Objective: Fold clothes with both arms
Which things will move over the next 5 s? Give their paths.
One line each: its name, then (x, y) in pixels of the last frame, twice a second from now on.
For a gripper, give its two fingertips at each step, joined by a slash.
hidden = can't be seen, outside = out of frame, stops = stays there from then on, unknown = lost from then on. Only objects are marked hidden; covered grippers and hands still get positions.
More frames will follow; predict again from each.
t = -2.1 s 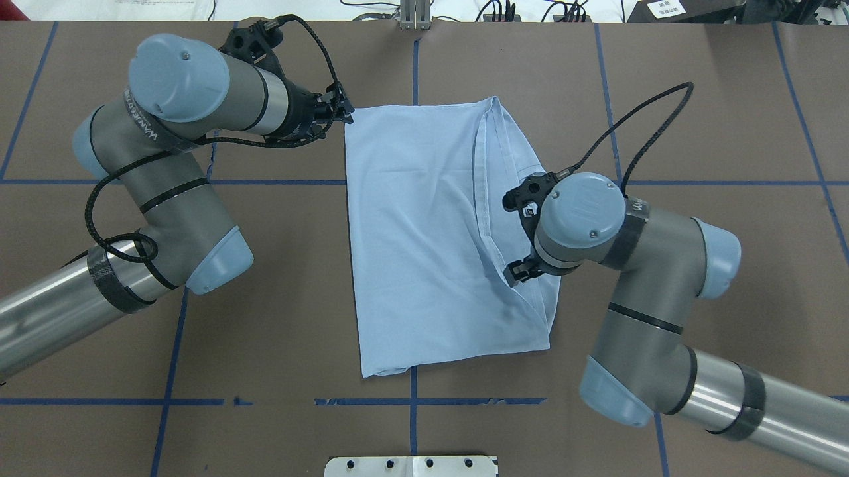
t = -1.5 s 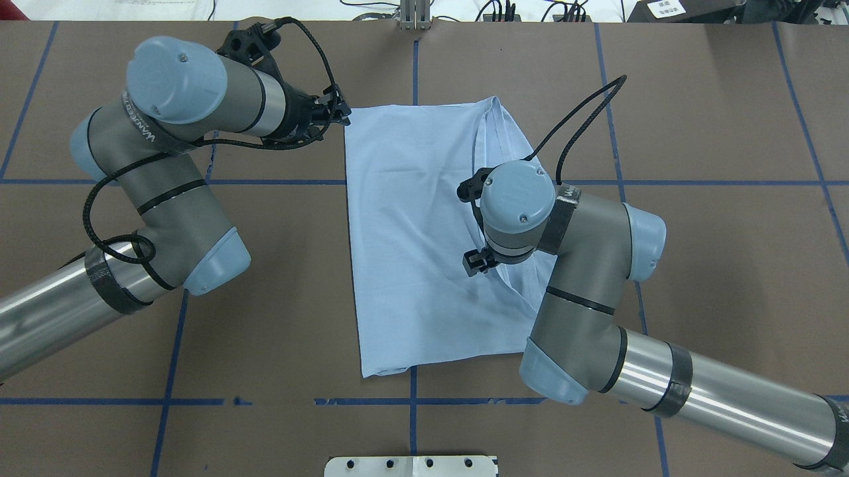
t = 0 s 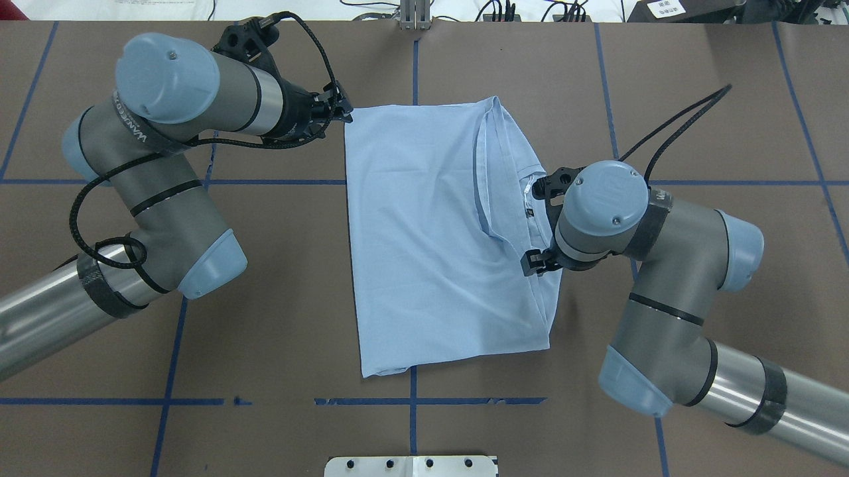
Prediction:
robot's left gripper: (324, 131)/(349, 117) (325, 131)/(350, 117) (324, 131)/(349, 117) (324, 131)/(350, 117) (324, 132)/(349, 117) (323, 132)/(349, 118) (324, 132)/(349, 118) (335, 162)/(359, 147) (348, 291)/(376, 271) (347, 362)/(376, 343) (349, 386)/(378, 367)
robot's right gripper: (539, 272)/(589, 261) (499, 295)/(546, 313) (513, 308)/(550, 331) (528, 312)/(559, 333) (526, 314)/(555, 334) (533, 323)/(546, 332) (537, 328)/(539, 330) (536, 335)/(539, 336) (533, 347)/(536, 349) stops

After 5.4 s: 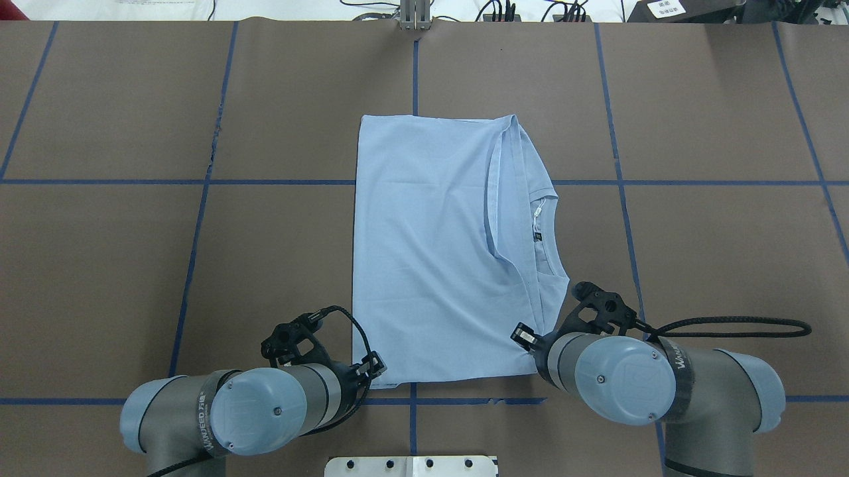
light blue T-shirt: (452, 252) (452, 252) (452, 252) (452, 253) (450, 261) (451, 280) (449, 250) (448, 237) (447, 230) (444, 223) (444, 222)
robot's left gripper: (348, 388)/(376, 369) (348, 389)/(374, 372) (353, 387)/(368, 377) (363, 378)/(364, 378) (349, 378)/(349, 377) (350, 382)/(351, 381) (342, 279)/(343, 278) (342, 222)/(342, 222) (351, 188)/(351, 187) (342, 137)/(346, 135) (306, 115)/(346, 96)
robot's right gripper: (535, 348)/(537, 350) (535, 348)/(537, 350) (535, 348)/(537, 350) (533, 349)/(536, 350) (523, 359)/(526, 361) (534, 377)/(537, 379) (539, 315)/(542, 318) (530, 255)/(533, 257) (524, 215)/(526, 217) (511, 159)/(524, 166) (525, 100)/(562, 113)

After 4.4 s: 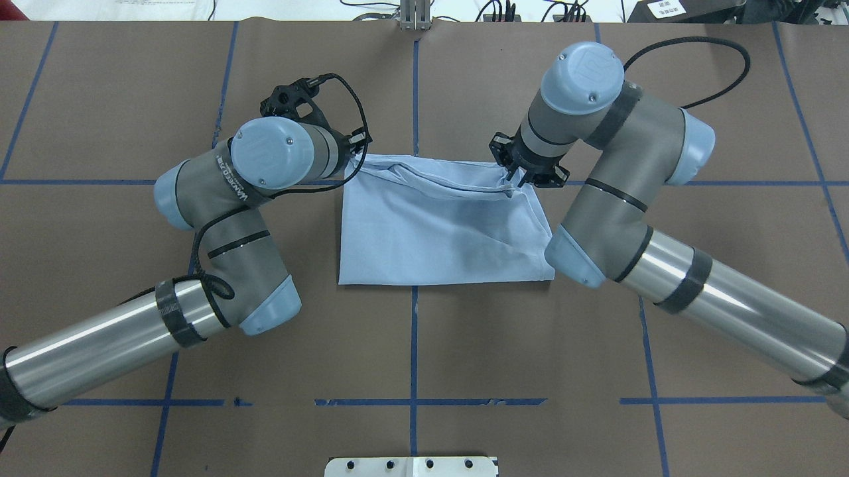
robot's left gripper: (348, 150)/(349, 149) (310, 113)/(347, 95) (272, 119)/(319, 105) (225, 115)/(274, 108) (212, 115)/(261, 109) (212, 113)/(261, 107) (204, 108)/(254, 103) (111, 89)/(161, 98) outside outside outside
robot's right gripper: (514, 175)/(521, 179) (525, 102)/(559, 114) (531, 111)/(575, 128) (492, 187)/(506, 191) (486, 195)/(486, 195) (512, 150)/(512, 150) (569, 106)/(569, 106) (679, 96)/(679, 96) (811, 105)/(811, 105) outside outside

